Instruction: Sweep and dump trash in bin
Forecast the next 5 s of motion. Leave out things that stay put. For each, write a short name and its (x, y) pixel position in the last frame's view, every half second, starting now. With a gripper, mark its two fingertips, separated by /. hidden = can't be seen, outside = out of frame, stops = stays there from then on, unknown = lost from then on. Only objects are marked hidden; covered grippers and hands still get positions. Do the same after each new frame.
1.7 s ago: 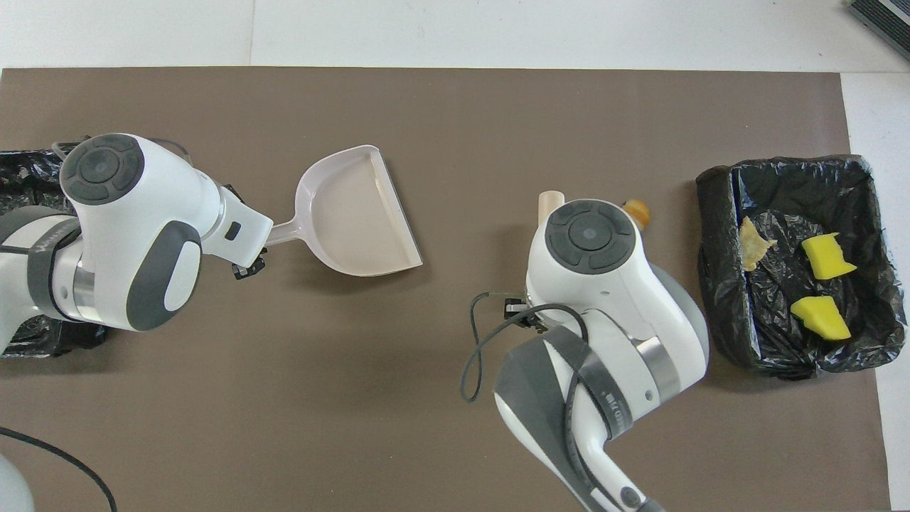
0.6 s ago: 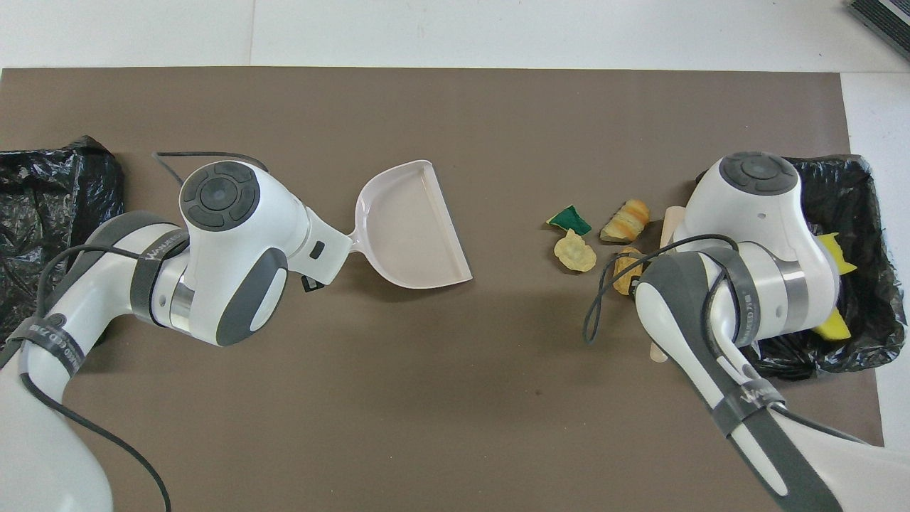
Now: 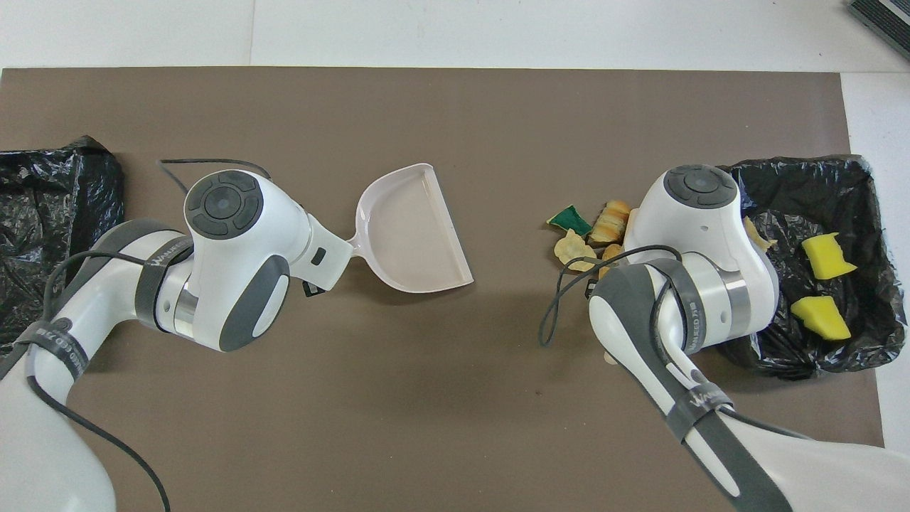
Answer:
beige dustpan: (405, 232) (415, 240) (420, 246) (424, 249) (424, 247) (422, 241) (416, 232) (393, 222) (343, 208) (235, 202) (111, 217)
beige hand brush: (621, 286) (588, 275) (561, 271) (527, 270) (486, 274) (457, 275) (453, 274) (516, 259) (622, 255) (567, 294) (467, 351)
green and yellow sponge piece: (569, 220) (551, 212) (526, 205) (484, 204) (452, 207) (432, 203) (419, 195) (396, 185) (346, 170) (237, 166) (113, 182)
large striped pastry: (610, 222) (581, 218) (552, 213) (510, 210) (479, 208) (463, 206) (448, 198) (423, 188) (376, 173) (268, 166) (143, 180)
small striped pastry: (574, 252) (555, 246) (526, 241) (487, 239) (452, 239) (427, 237) (415, 229) (391, 218) (339, 204) (228, 201) (101, 216)
golden brown nugget: (610, 265) (578, 262) (550, 256) (513, 254) (473, 261) (443, 267) (427, 263) (403, 254) (350, 242) (242, 239) (115, 257)
robot's left gripper: (321, 265)/(316, 249) (331, 273)/(327, 256) (341, 279)/(338, 262) (342, 280)/(338, 263) (343, 279)/(338, 263) (346, 272)/(341, 256) (343, 268)/(338, 252) (323, 257)/(318, 241) (249, 240)/(246, 222) (140, 226)/(137, 207) (5, 244)/(4, 222)
robot's right gripper: (623, 326)/(608, 321) (587, 315)/(573, 310) (554, 310)/(540, 305) (524, 310)/(510, 306) (488, 322)/(474, 321) (470, 327)/(456, 329) (457, 327)/(442, 330) (542, 308)/(527, 313) (646, 294)/(631, 295) (611, 331)/(595, 332) (452, 398)/(436, 397)

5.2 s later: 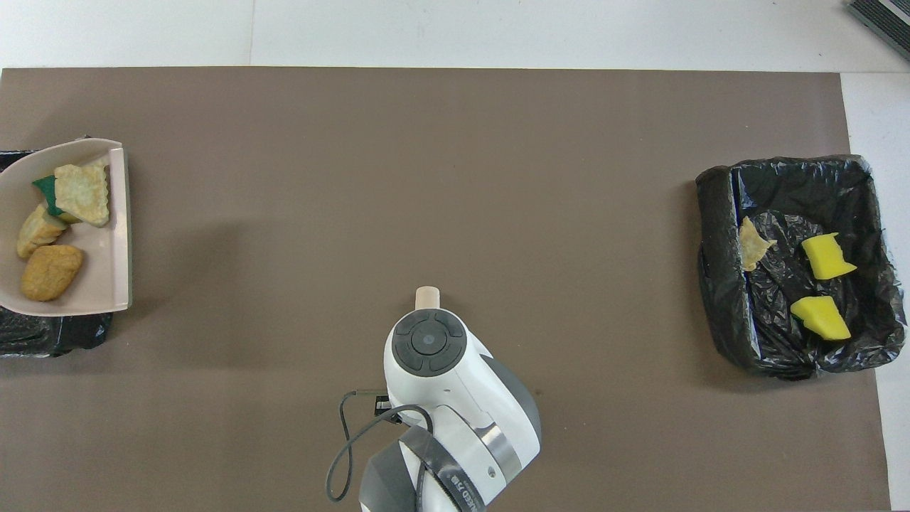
beige dustpan: (51, 230) (1, 267) hidden hidden hidden hidden hidden (49, 232) (129, 212) (207, 187) (307, 171)
beige hand brush: (431, 383) (445, 416) stops
green and yellow sponge piece: (53, 195) hidden hidden (0, 296) hidden (3, 214) (1, 203) hidden hidden hidden (1, 203)
large striped pastry: (82, 193) (2, 231) hidden hidden (33, 185) (33, 185) (33, 185) hidden (33, 185) hidden (33, 185)
small striped pastry: (40, 229) hidden hidden (10, 248) (31, 230) (31, 230) (31, 230) hidden (31, 230) hidden (31, 230)
robot's left gripper: outside outside outside outside outside outside outside outside (25, 277)/(8, 259) (149, 266)/(128, 256) (292, 247)/(272, 243)
robot's right gripper: (431, 421)/(416, 421) (454, 456)/(439, 456) (445, 456)/(430, 456) (456, 457)/(423, 457) (499, 387)/(439, 382) (599, 290)/(534, 283) (751, 248)/(679, 242) (816, 237)/(742, 227) (815, 224)/(742, 216) (836, 225)/(763, 214) (835, 225)/(763, 214)

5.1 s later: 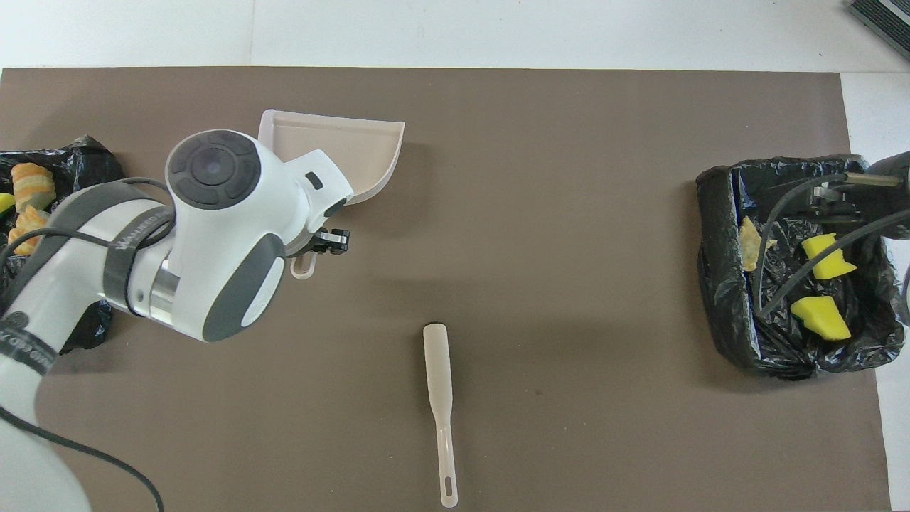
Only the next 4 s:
beige dustpan: (327, 168) (415, 186) (418, 171) stops
robot's left gripper: (320, 245)/(301, 242) (419, 247)/(402, 246) (417, 219)/(378, 220) (365, 203)/(306, 209) (241, 198)/(173, 198) (159, 234)/(86, 230) (136, 245)/(60, 240) (127, 240)/(49, 235) (122, 241)/(42, 235)

